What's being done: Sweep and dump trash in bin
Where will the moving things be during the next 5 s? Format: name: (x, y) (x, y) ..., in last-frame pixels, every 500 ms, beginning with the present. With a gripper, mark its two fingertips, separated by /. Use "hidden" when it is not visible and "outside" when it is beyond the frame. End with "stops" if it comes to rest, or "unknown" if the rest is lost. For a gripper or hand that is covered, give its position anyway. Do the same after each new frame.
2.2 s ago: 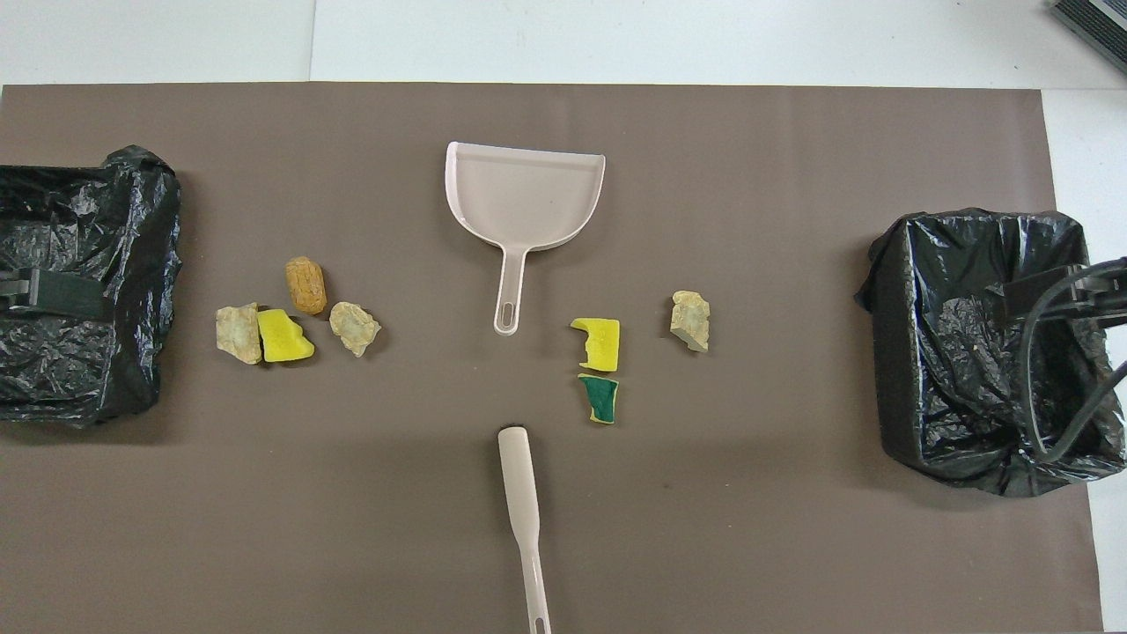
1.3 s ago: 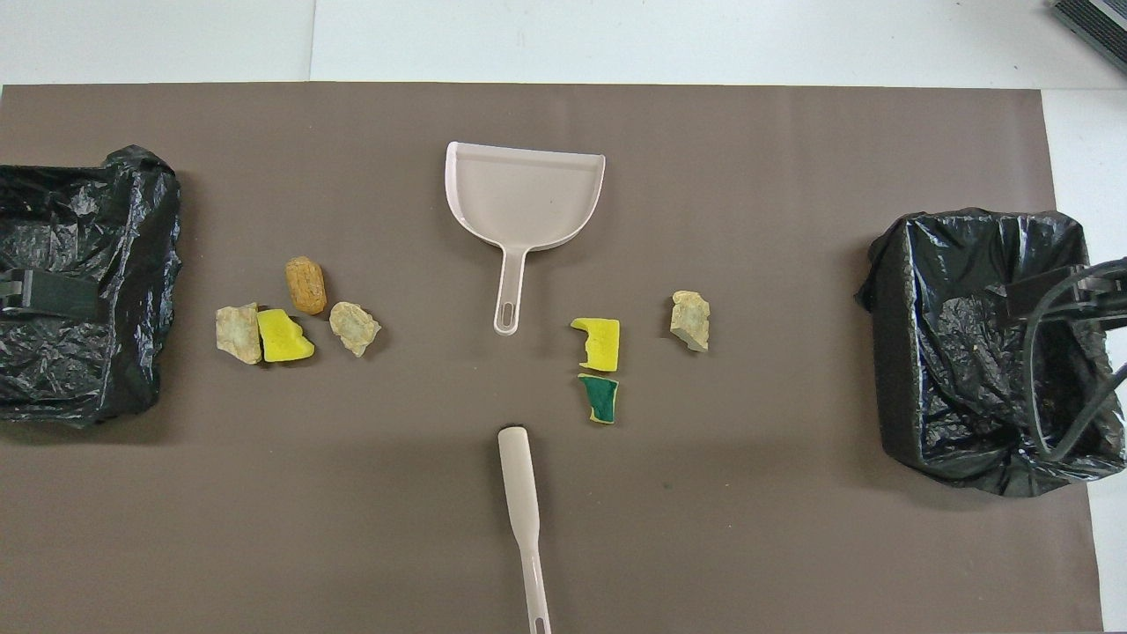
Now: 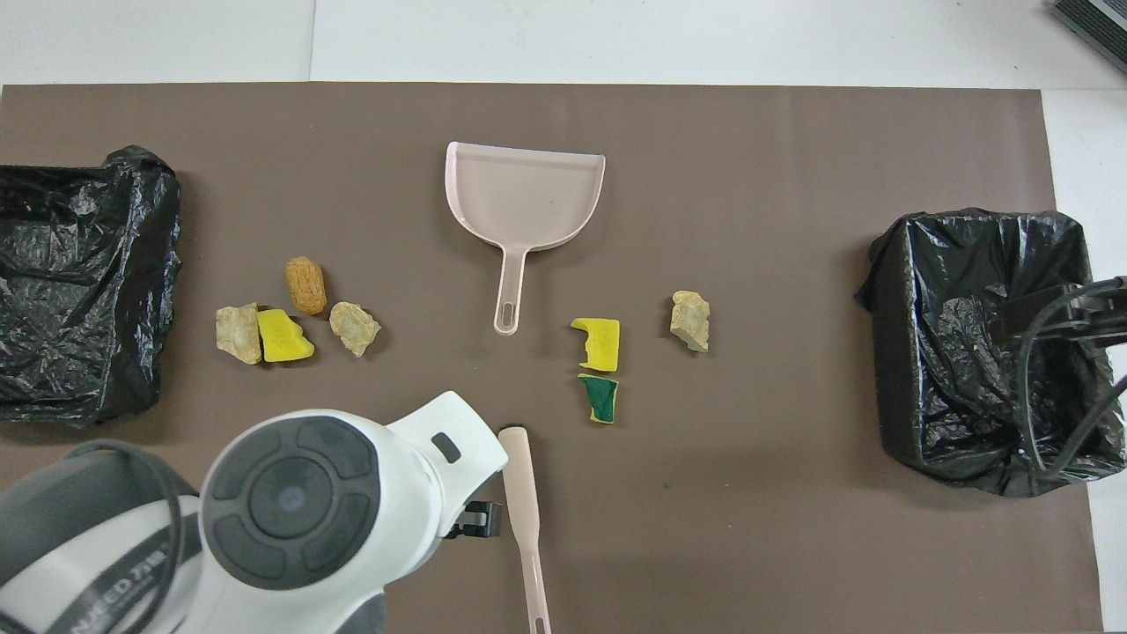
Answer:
beige hand brush: (525, 519) (525, 519) (525, 519) (525, 519) (525, 520) (525, 521) (461, 476) (344, 390) (264, 358) (195, 351) (188, 366)
robot's left gripper: (466, 517)/(374, 510) (542, 564)/(463, 560) (561, 577)/(490, 577) (562, 586)/(492, 587) (547, 583)/(511, 583) (532, 585)/(513, 584) (464, 513)/(444, 512) (313, 428)/(291, 428) (223, 397)/(201, 398) (202, 401)/(180, 404) (200, 414)/(178, 418)
robot's right gripper: (1093, 335)/(998, 333) (1090, 345)/(994, 343) (1088, 346)/(993, 345) (1086, 349)/(991, 347) (1084, 353)/(990, 351) (1069, 334)/(976, 333) (914, 277)/(832, 270) (757, 252)/(685, 237) (637, 273)/(570, 254) (555, 287)/(491, 274) (541, 286)/(485, 277)

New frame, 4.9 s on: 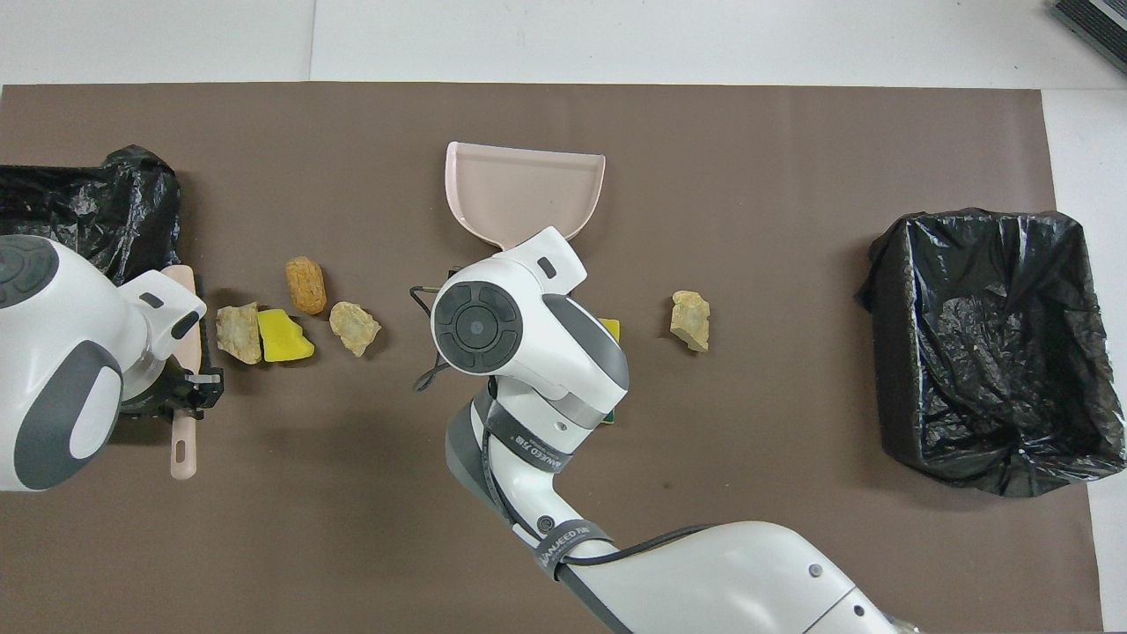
beige dustpan: (523, 206) (523, 206) (521, 206) (521, 204) (514, 258) (531, 291) (551, 305) (521, 310) (519, 310) (515, 311) (499, 313)
beige hand brush: (181, 365) (212, 371) (249, 373) (253, 373) (243, 346) (256, 347) (278, 352) (384, 375) (422, 383) (425, 381) (370, 377)
brown nugget: (306, 284) (306, 284) (310, 284) (313, 284) (315, 284) (317, 282) (330, 282) (433, 284) (469, 279) (481, 275) (465, 275)
pale bread chunk: (238, 331) (248, 329) (280, 329) (285, 329) (287, 329) (295, 329) (318, 331) (422, 352) (456, 359) (470, 358) (457, 360)
yellow sponge piece: (284, 336) (289, 336) (317, 340) (324, 340) (324, 341) (336, 338) (359, 338) (459, 358) (498, 357) (524, 346) (514, 343)
pale bread chunk: (354, 328) (354, 328) (354, 327) (359, 322) (362, 324) (369, 321) (389, 319) (465, 309) (493, 308) (500, 313) (486, 313)
robot's left gripper: (195, 411)/(173, 415) (225, 416)/(203, 420) (262, 418)/(242, 421) (258, 407)/(238, 411) (253, 386)/(233, 390) (279, 395)/(260, 397) (321, 403)/(302, 403) (393, 424)/(374, 423) (437, 433)/(419, 431) (448, 425)/(429, 426) (403, 403)/(382, 406)
robot's right gripper: (545, 287)/(482, 277) (531, 290)/(485, 284) (526, 290)/(504, 290) (555, 288)/(532, 295) (592, 311)/(575, 328) (635, 297)/(631, 320) (636, 293)/(635, 315) (617, 299)/(616, 321) (616, 299)/(615, 320) (613, 301)/(612, 322) (601, 307)/(600, 328)

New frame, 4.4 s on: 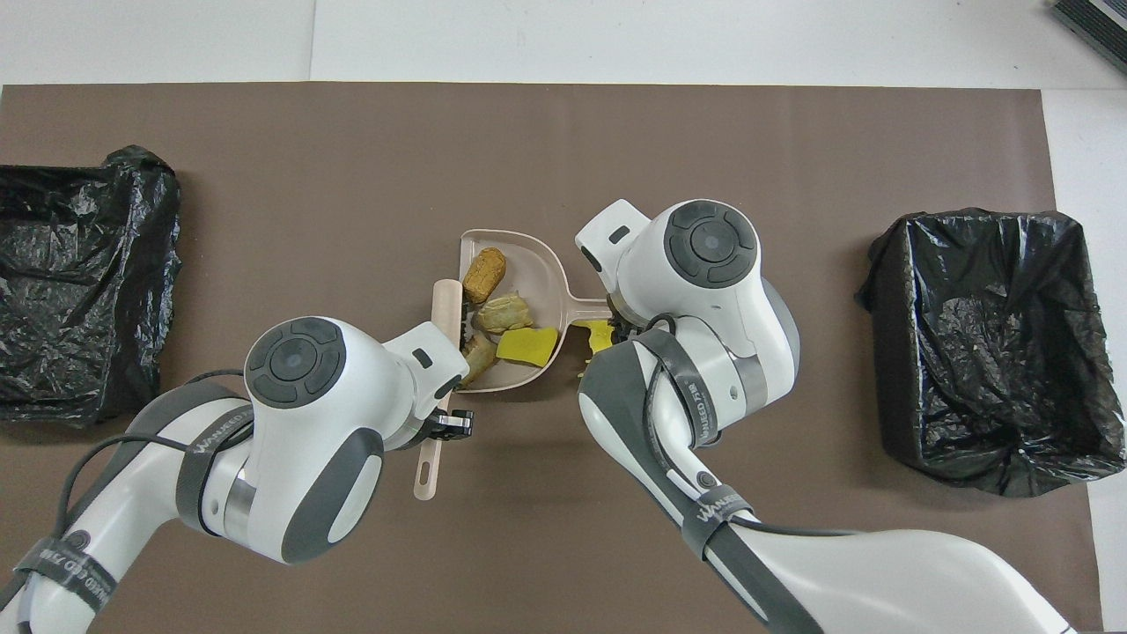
beige dustpan: (519, 310) (503, 312) (487, 314) (517, 300) (651, 272) (807, 268) (902, 287) (1054, 334) (1123, 351) (1125, 345) (1081, 326)
beige hand brush: (439, 382) (384, 378) (329, 373) (301, 384) (365, 422) (472, 454) (505, 463) (513, 478) (520, 486) stops
brown nugget: (484, 275) (469, 275) (453, 275) (479, 259) (607, 228) (757, 223) (847, 240) (991, 284) (1015, 290) (986, 280) (986, 280)
pale bread chunk: (474, 358) (460, 360) (447, 362) (476, 350) (607, 325) (762, 322) (839, 335) (919, 355) (962, 361) stops
yellow sponge piece: (527, 347) (516, 344) (506, 341) (539, 326) (674, 302) (828, 296) (920, 314) (1062, 364) (1090, 374) (1038, 381) (1050, 382)
pale bread chunk: (504, 313) (490, 313) (475, 313) (505, 298) (636, 270) (789, 265) (878, 283) (1019, 329) (1029, 340) (990, 333) (990, 333)
robot's left gripper: (449, 427)/(430, 427) (417, 401)/(397, 404) (348, 415)/(327, 417) (297, 436)/(276, 438) (364, 473)/(343, 474) (498, 509)/(478, 510) (533, 528)/(514, 529) (528, 537)/(510, 537) (539, 533)/(498, 535) (546, 521)/(478, 526) (448, 397)/(378, 413)
robot's right gripper: (613, 301)/(612, 322) (608, 303)/(607, 325) (587, 300)/(588, 322) (621, 277)/(623, 299) (777, 241)/(779, 266) (958, 235)/(962, 260) outside outside outside outside outside

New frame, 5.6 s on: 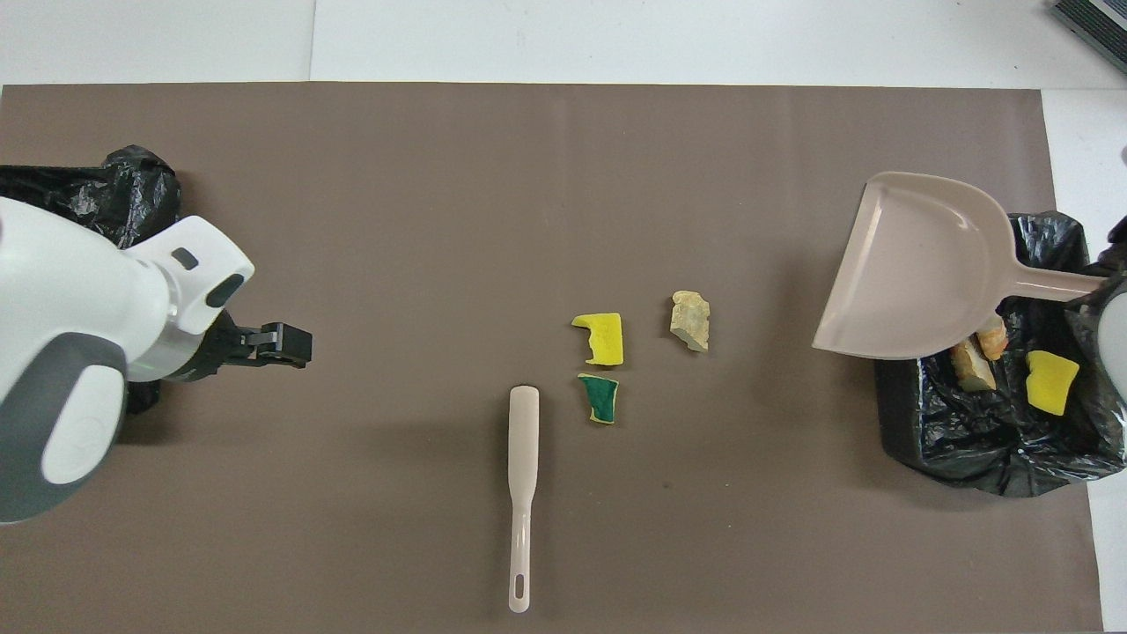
beige dustpan: (933, 269) (796, 212) (652, 182) (560, 208) stops
beige hand brush: (523, 488) (523, 488) (523, 488) (523, 488) (523, 488) (523, 488) (523, 488) (523, 488) (523, 488) (525, 486) (569, 460)
robot's left gripper: (238, 347)/(151, 351) (169, 355)/(69, 358) (128, 359)/(29, 360) (130, 359)/(31, 359) (130, 359)/(31, 359) (132, 360)/(33, 360) (136, 361)/(38, 361) (137, 362)/(39, 362) (138, 363)/(40, 363) (138, 358)/(40, 357) (185, 284)/(92, 279)
robot's right gripper: (1012, 282)/(999, 306) (835, 253)/(813, 265) (676, 267)/(653, 270) (564, 287)/(542, 285) (553, 284)/(515, 281) (564, 356)/(490, 349) (569, 476)/(495, 470) (546, 545)/(482, 541) (545, 550)/(499, 547) (529, 551)/(511, 550) (568, 530)/(549, 527)

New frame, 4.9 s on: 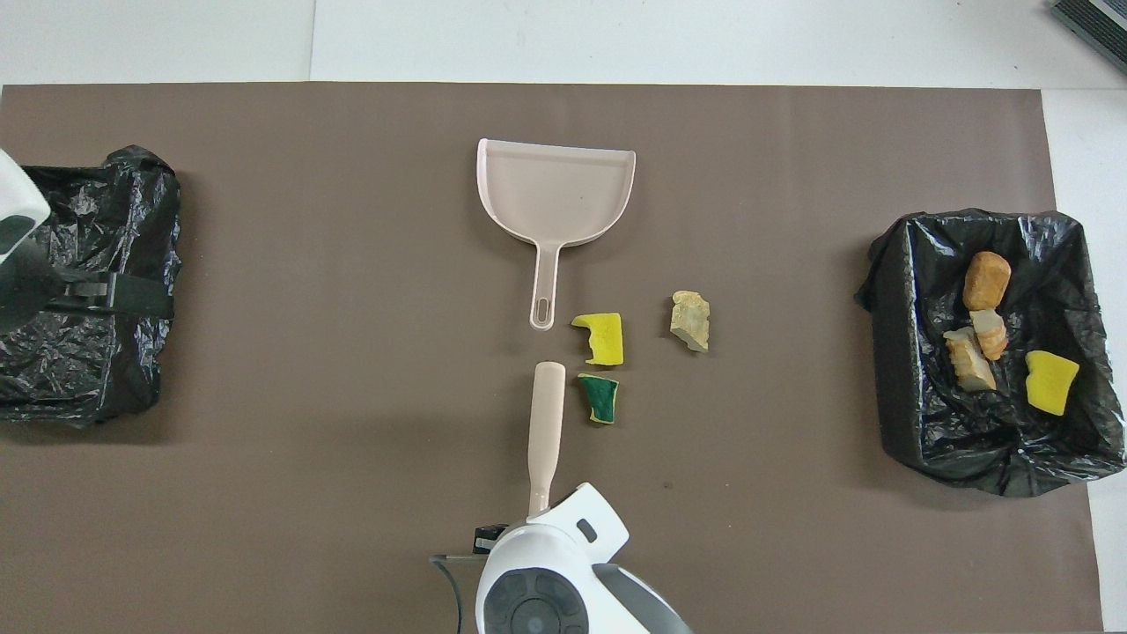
beige dustpan: (555, 202) (555, 202) (555, 202) (555, 202) (555, 202) (555, 202) (547, 195) (514, 184) (440, 295) (440, 355) (458, 377)
beige hand brush: (542, 470) (674, 419) (793, 365) (804, 358) (806, 349) (795, 352) (788, 352) (768, 356) (718, 372) (669, 396) (625, 411)
notched yellow sponge piece: (600, 338) (600, 338) (600, 338) (600, 338) (600, 338) (600, 338) (600, 338) (600, 338) (600, 338) (585, 344) (558, 349)
pale bread chunk: (690, 319) (690, 319) (690, 319) (690, 319) (690, 319) (690, 319) (690, 319) (690, 319) (674, 325) (636, 340) (595, 349)
robot's left gripper: (165, 300)/(70, 296) (303, 244)/(221, 233) (492, 260)/(420, 252) (563, 269)/(496, 264) (577, 280)/(514, 270) (561, 284)/(524, 278) (524, 270)/(502, 265) (403, 284)/(385, 267) (314, 371)/(310, 348) (334, 397)/(333, 374) (353, 402)/(350, 379)
robot's right gripper: (546, 534)/(527, 532) (686, 492)/(664, 490) (825, 433)/(804, 433) (823, 419)/(804, 420) (815, 411)/(797, 412) (813, 412)/(795, 414) (807, 414)/(788, 416) (762, 428)/(744, 430) (717, 438)/(699, 439) (669, 467)/(651, 466) (627, 472)/(610, 471)

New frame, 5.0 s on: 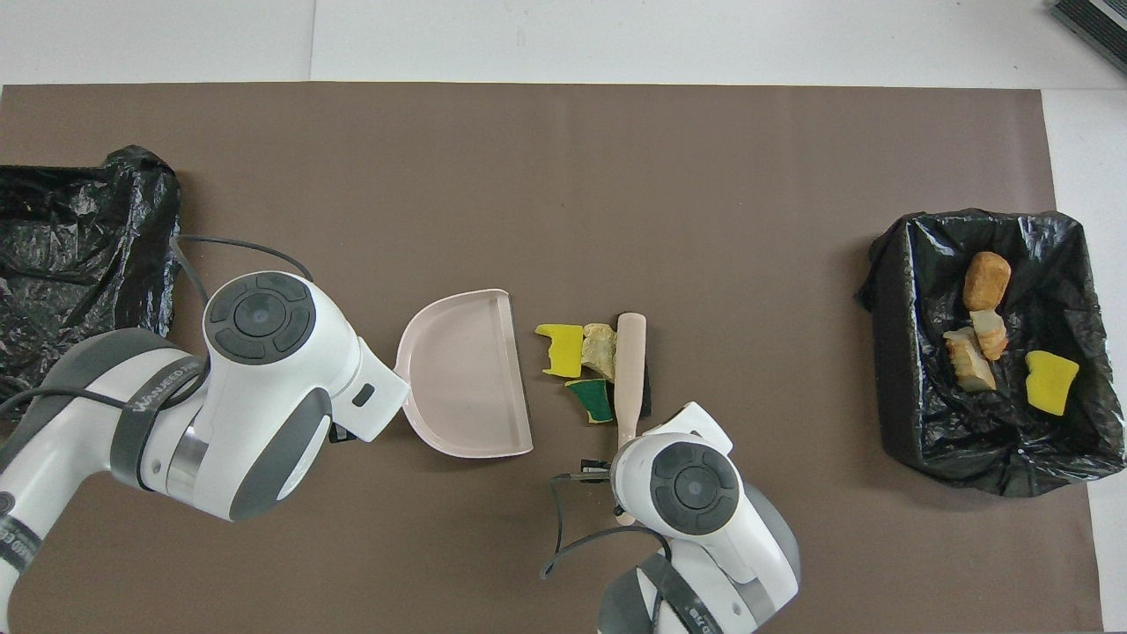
beige dustpan: (458, 377) (458, 377) (459, 375) (442, 350) (418, 318) (354, 310) (152, 303) (63, 300) (5, 296) (0, 296) (0, 283)
beige hand brush: (629, 410) (567, 419) (516, 433) (536, 458) (578, 477) (555, 492) (491, 519) stops
notched yellow sponge piece: (562, 349) (500, 347) (449, 350) (417, 332) (397, 298) (335, 288) (141, 272) (54, 267) (2, 264) hidden hidden
green and yellow sponge piece: (592, 400) (532, 418) (477, 427) (442, 397) (427, 362) (363, 356) (157, 356) (67, 355) (6, 352) hidden hidden
pale bread chunk: (599, 349) (538, 354) (486, 363) (456, 349) (443, 318) (382, 312) (186, 312) (96, 311) (20, 308) hidden hidden
robot's left gripper: (352, 401)/(349, 379) (356, 407)/(352, 384) (360, 411)/(355, 389) (332, 392)/(326, 371) (292, 360)/(284, 339) (104, 336)/(100, 310) outside outside outside outside outside
robot's right gripper: (631, 472)/(613, 471) (534, 487)/(516, 486) (500, 500)/(481, 499) (569, 539)/(548, 540) (579, 562)/(558, 563) (513, 589)/(494, 589) (502, 586)/(483, 586) (533, 570)/(464, 580) (643, 474)/(562, 501) (789, 378)/(704, 404) (940, 317)/(845, 329)

